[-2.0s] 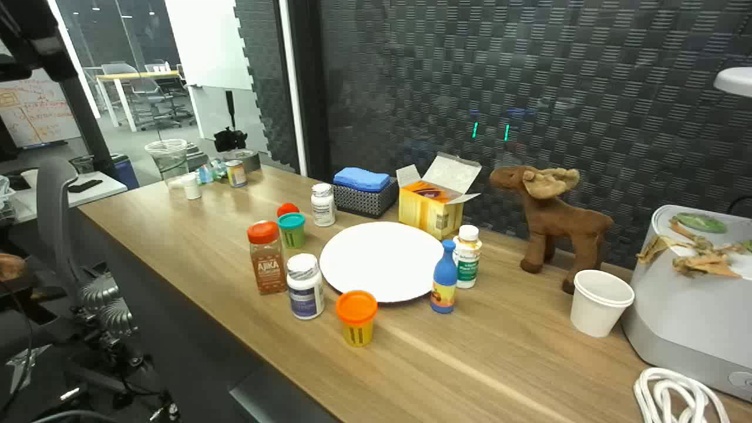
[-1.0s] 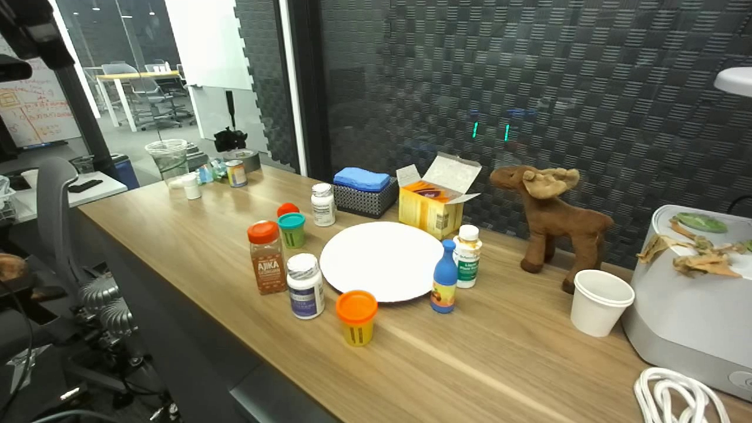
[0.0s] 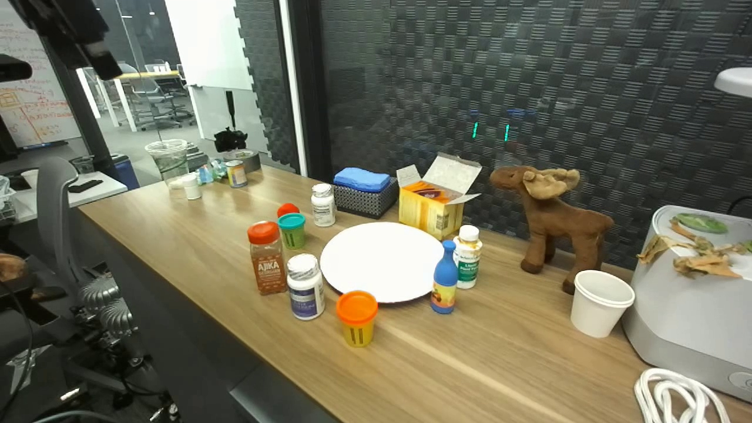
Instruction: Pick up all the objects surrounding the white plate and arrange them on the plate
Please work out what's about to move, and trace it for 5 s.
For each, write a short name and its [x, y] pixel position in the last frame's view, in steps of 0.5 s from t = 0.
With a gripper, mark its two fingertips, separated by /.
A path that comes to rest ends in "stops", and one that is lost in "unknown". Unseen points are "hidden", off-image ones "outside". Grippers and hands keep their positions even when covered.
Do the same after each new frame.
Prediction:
small white pill bottle: [323, 204] [323, 204] [323, 204] [323, 204] [323, 204] [323, 204] [322, 196] [333, 180] [344, 196] [363, 216] [375, 219]
gripper: [113, 74]/[81, 67] [206, 97]/[172, 91] [284, 130]/[251, 124] [314, 159]/[282, 150] [325, 188]/[296, 177] [329, 199]/[306, 189] [325, 192]/[313, 186] [336, 171]/[325, 165] [344, 188]/[336, 180] [363, 210]/[356, 199] [377, 213]/[369, 202]

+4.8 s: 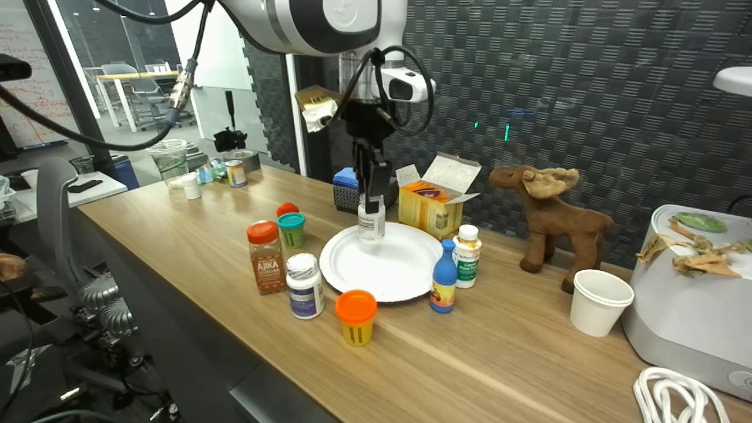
small white pill bottle: [371, 219] [381, 220] [380, 230] stops
gripper: [372, 213]/[365, 202] [383, 212]/[374, 201] [379, 205]/[362, 183] [392, 160]/[372, 139] [400, 162]/[378, 140] [436, 198]/[409, 176] [470, 231]/[440, 207] [484, 237]/[453, 212] [478, 243]/[452, 221] [468, 245]/[458, 236] [472, 242]/[462, 234]

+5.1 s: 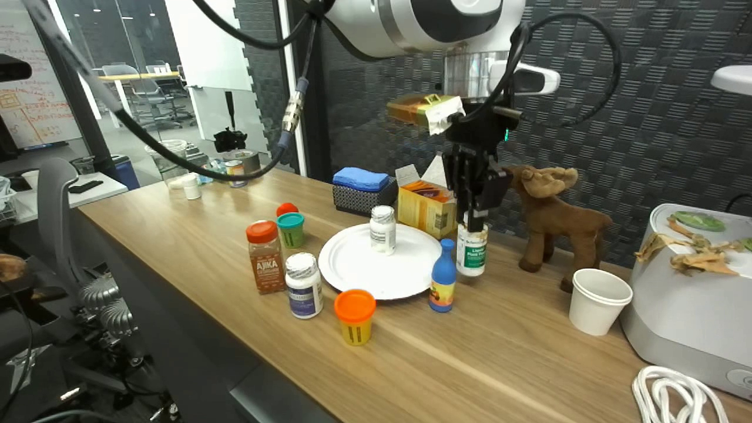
white bottle with green label: [471, 244] [449, 206] [416, 217] [410, 227] [407, 231] stops
gripper: [476, 232]/[466, 224] [453, 191]/[443, 185] [421, 204]/[411, 198] [415, 214]/[406, 208] [410, 216]/[399, 209] [428, 222]/[401, 203] [439, 229]/[416, 201] [468, 207]/[443, 175] [452, 240]/[427, 209] [433, 263]/[411, 232] [436, 271]/[415, 240]

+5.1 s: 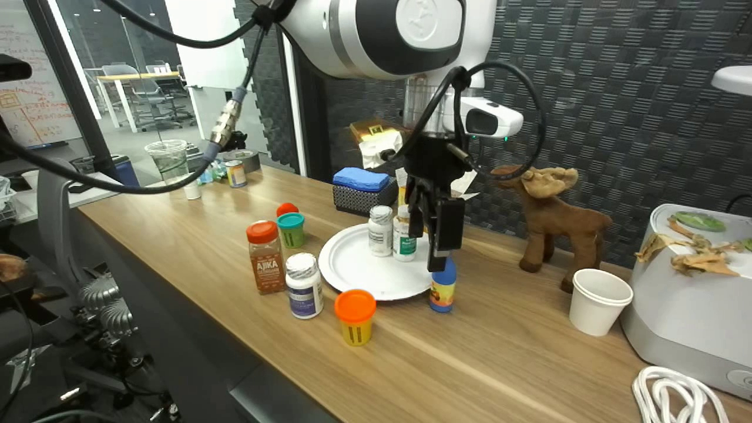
blue toy bottle: [444, 277] [444, 277] [456, 284] [455, 239] [437, 224] [415, 220] [408, 233] [410, 243] [416, 245] stops
gripper: [436, 271]/[416, 240] [447, 274]/[434, 257] [462, 269]/[457, 262] [463, 228]/[457, 223] [429, 195]/[424, 190] [415, 205]/[410, 200] [411, 221]/[406, 215] [413, 234]/[408, 228] [422, 237]/[417, 231] [424, 238]/[417, 228] [431, 240]/[411, 214]

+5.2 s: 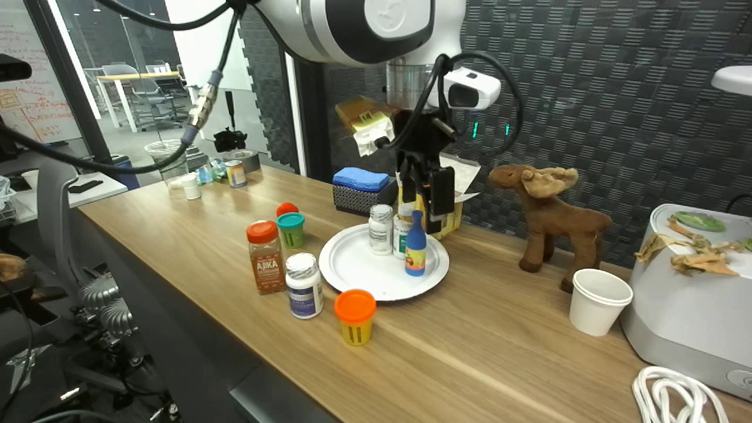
yellow tub with orange lid: [356, 318] [356, 318] [356, 318] [356, 318] [356, 318] [356, 317] [363, 302] [370, 286] [377, 268] [385, 231] [386, 221]
gripper: [433, 233]/[410, 205] [394, 216]/[377, 189] [357, 268]/[354, 232] [357, 302]/[364, 259] [341, 324]/[354, 278] [338, 333]/[354, 286] [355, 329]/[368, 282] [357, 318]/[364, 292] [384, 276]/[384, 251] [403, 223]/[388, 206] [399, 224]/[380, 210]

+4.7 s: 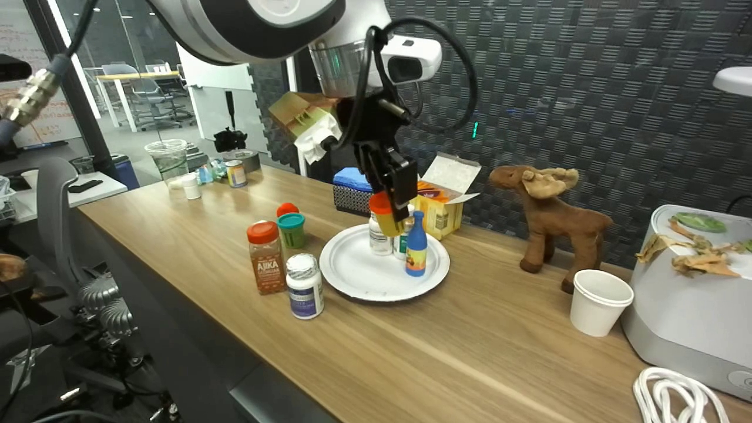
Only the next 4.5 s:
yellow tub with orange lid: [389, 214] [385, 228] [394, 250] [401, 266] stops
gripper: [402, 218]/[384, 204] [399, 233]/[378, 219] [410, 257]/[389, 243] [415, 270]/[394, 256] [413, 266]/[391, 253] [417, 267]/[384, 247] [413, 255]/[376, 232] [358, 241]/[338, 213] [301, 246]/[300, 219] [287, 273]/[296, 240]

